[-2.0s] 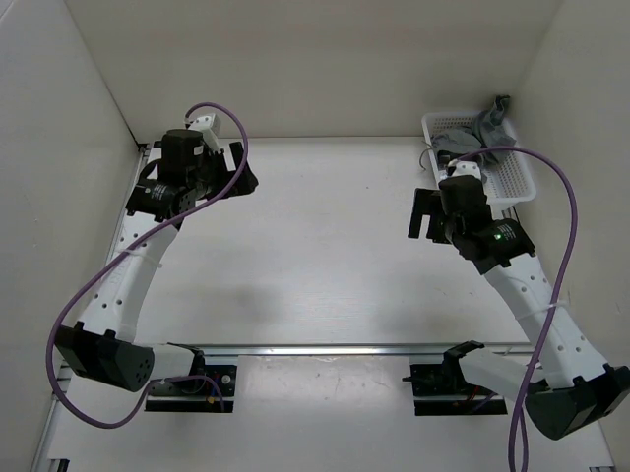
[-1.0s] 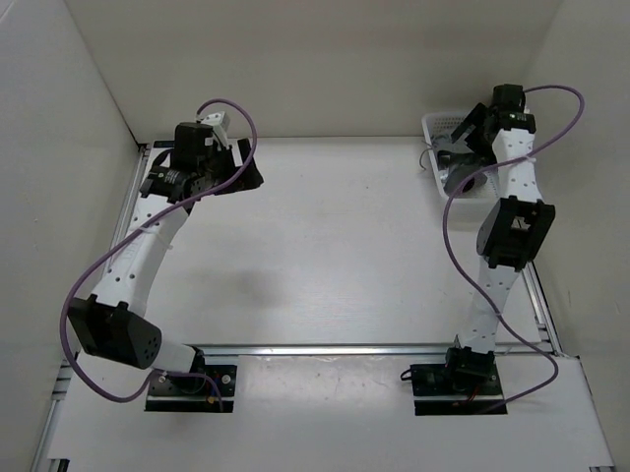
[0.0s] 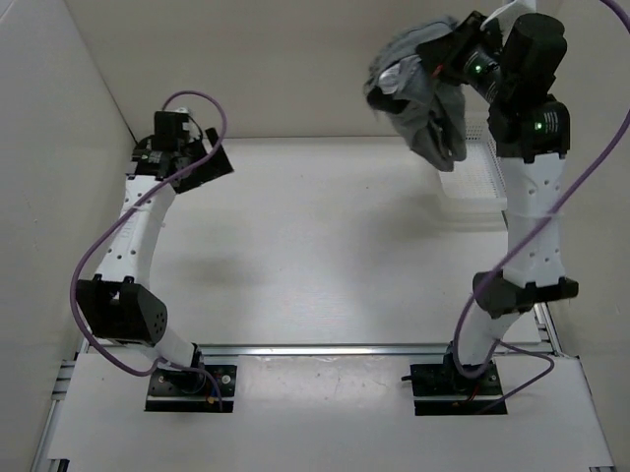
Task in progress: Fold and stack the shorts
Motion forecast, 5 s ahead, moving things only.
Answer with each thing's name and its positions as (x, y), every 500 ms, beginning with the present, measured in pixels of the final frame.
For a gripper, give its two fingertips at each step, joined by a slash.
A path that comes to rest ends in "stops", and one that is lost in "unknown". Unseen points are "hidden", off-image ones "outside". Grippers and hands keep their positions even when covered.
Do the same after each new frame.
grey shorts: (421, 88) (301, 215) (287, 260) (287, 260) (282, 212) (307, 239) (327, 265) (327, 265) (327, 265) (325, 248) (330, 249)
robot's left gripper: (202, 182)/(232, 169) (148, 172)/(180, 153) (203, 272)/(225, 258) (222, 285)/(233, 278) (216, 197)/(216, 197) (195, 186)/(204, 182) (215, 232)/(227, 226) (220, 315)/(242, 292) (236, 301)/(236, 301) (231, 235)/(231, 235) (239, 288)/(265, 272)
robot's right gripper: (421, 46)/(421, 46) (356, 156)/(383, 162) (386, 248)/(393, 250) (339, 262)/(353, 264) (346, 187)/(346, 187) (390, 173)/(390, 173) (393, 233)/(400, 234) (384, 278)/(399, 285) (369, 264)/(391, 278) (370, 221)/(370, 221) (379, 241)/(379, 241)

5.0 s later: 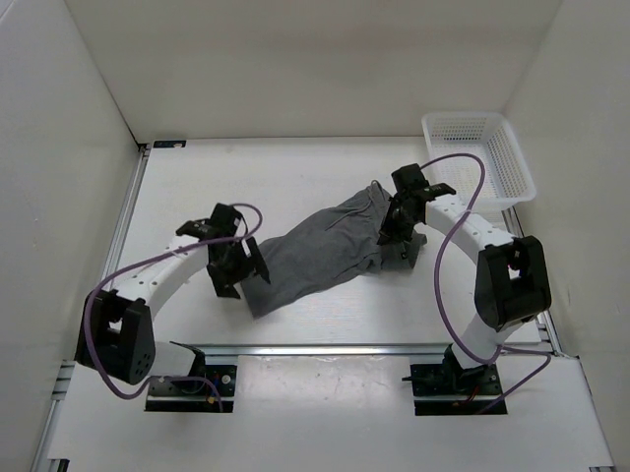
grey shorts: (330, 249) (330, 248) (333, 237) (314, 209) (316, 235) (319, 254) (321, 255) (323, 212) (332, 224) (317, 276) (317, 266)
robot's left gripper: (240, 295)/(267, 280) (246, 313)/(267, 301) (257, 243)/(257, 243) (211, 149)/(211, 149) (223, 313)/(244, 295) (229, 318)/(250, 299) (248, 308)/(248, 308) (235, 186)/(235, 186) (183, 170)/(183, 170) (123, 184)/(123, 184) (211, 155)/(230, 143)
robot's right gripper: (379, 242)/(379, 242) (381, 240)/(381, 240) (383, 225)/(383, 225) (398, 158)/(398, 158) (407, 301)/(424, 310) (383, 288)/(403, 310) (390, 295)/(392, 298) (408, 195)/(409, 196) (441, 180)/(442, 180) (471, 208)/(472, 208) (385, 208)/(409, 215)

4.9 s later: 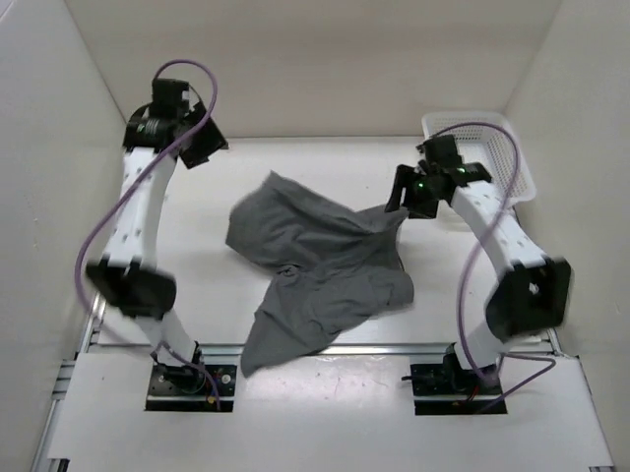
grey shorts: (317, 265) (321, 268) (323, 267) (337, 259) (339, 261) stops
robot's left gripper: (208, 158)/(226, 145) (225, 239)/(241, 231) (270, 297)/(270, 297) (301, 294)/(325, 293) (301, 298)/(301, 298) (311, 304)/(320, 302) (280, 295)/(306, 287) (249, 280)/(270, 267) (288, 300)/(288, 300) (310, 312)/(316, 311) (319, 315)/(319, 315)
robot's right gripper: (386, 210)/(408, 215) (396, 247)/(425, 259) (387, 292)/(403, 307) (404, 272)/(405, 272) (408, 267)/(424, 279) (376, 265)/(400, 271) (334, 304)/(353, 302) (302, 306)/(305, 305) (332, 310)/(332, 310) (337, 312)/(337, 312) (341, 311)/(341, 311)

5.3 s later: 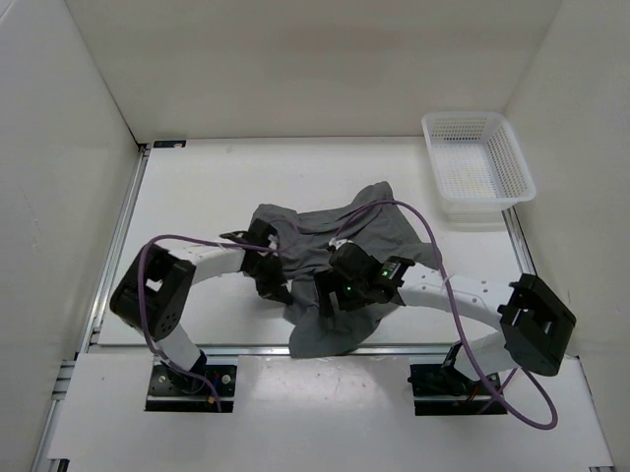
grey shorts: (343, 263) (317, 257) (298, 252) (298, 252) (300, 251) (304, 226) (314, 221) (323, 238) (325, 240) (325, 240) (324, 220)
robot's left gripper: (292, 302)/(292, 302) (248, 271)/(248, 271) (206, 223)/(227, 210) (213, 308)/(230, 290) (217, 323)/(229, 307) (222, 263)/(222, 262) (217, 237)/(218, 237) (229, 270)/(229, 270) (230, 270)/(230, 269) stops
robot's right gripper: (321, 312)/(349, 303) (349, 284)/(378, 285) (380, 285)/(405, 299) (368, 293)/(386, 310) (378, 279)/(379, 280) (387, 251)/(388, 252) (406, 211)/(406, 211) (397, 254)/(410, 261) (395, 276)/(412, 292) (381, 279)/(395, 295) (387, 283)/(387, 283)

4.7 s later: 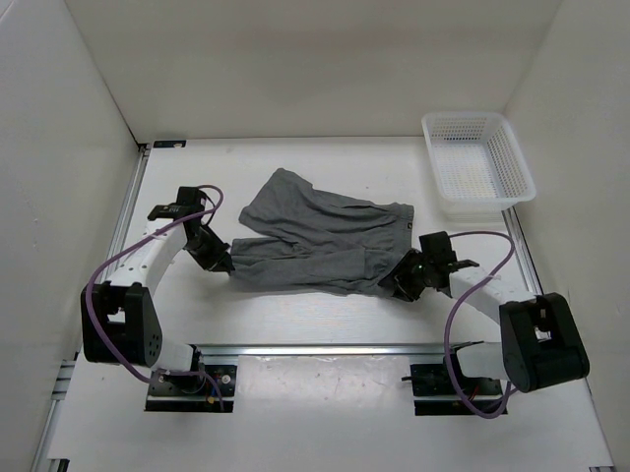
grey shorts: (325, 240) (323, 205) (315, 131) (323, 201) (316, 200) (305, 218) (307, 222) (313, 231) (315, 234) (309, 233) (302, 231)
robot's left gripper: (232, 269)/(232, 269) (234, 228)/(234, 228) (208, 124)/(208, 124) (233, 269)/(234, 269) (215, 186)/(215, 186) (134, 153)/(135, 153) (189, 140)/(197, 133) (219, 201)/(226, 196) (242, 276)/(258, 269) (249, 269)/(249, 269) (221, 214)/(225, 212)
robot's right gripper: (380, 283)/(388, 292) (401, 227)/(401, 227) (412, 116)/(412, 116) (407, 248)/(407, 248) (421, 190)/(421, 190) (438, 186)/(438, 186) (405, 166)/(412, 170) (398, 208)/(405, 211) (384, 256)/(410, 266) (384, 263)/(393, 267) (392, 258)/(392, 258)

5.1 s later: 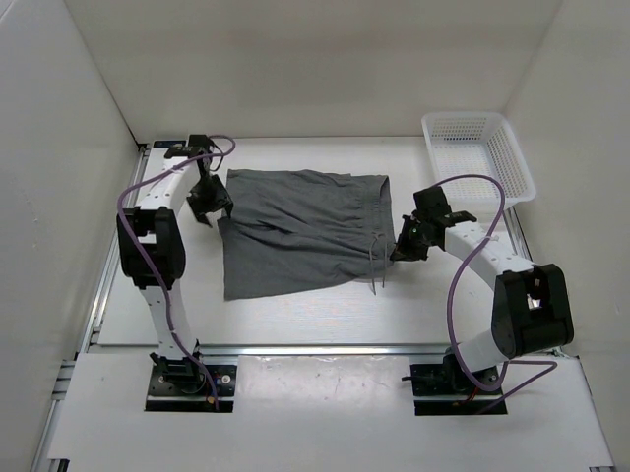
grey shorts: (301, 230) (301, 230) (303, 224) (312, 218) (322, 252) (322, 252) (322, 252) (322, 250) (319, 237) stops
robot's left gripper: (211, 225)/(228, 217) (210, 303)/(232, 288) (236, 288)/(236, 288) (220, 236)/(220, 236) (229, 292)/(229, 292) (231, 290)/(231, 290) (231, 289)/(231, 289) (230, 289)/(230, 289) (229, 290)/(229, 290) (229, 290)/(229, 290) (229, 284)/(229, 284)
robot's right gripper: (393, 257)/(393, 257) (393, 258)/(393, 258) (393, 257)/(393, 257) (403, 234)/(403, 234) (406, 284)/(415, 288) (393, 243)/(405, 248) (393, 225)/(403, 228) (398, 214)/(398, 214) (397, 186)/(397, 186) (395, 181)/(408, 186) (402, 265)/(408, 268)

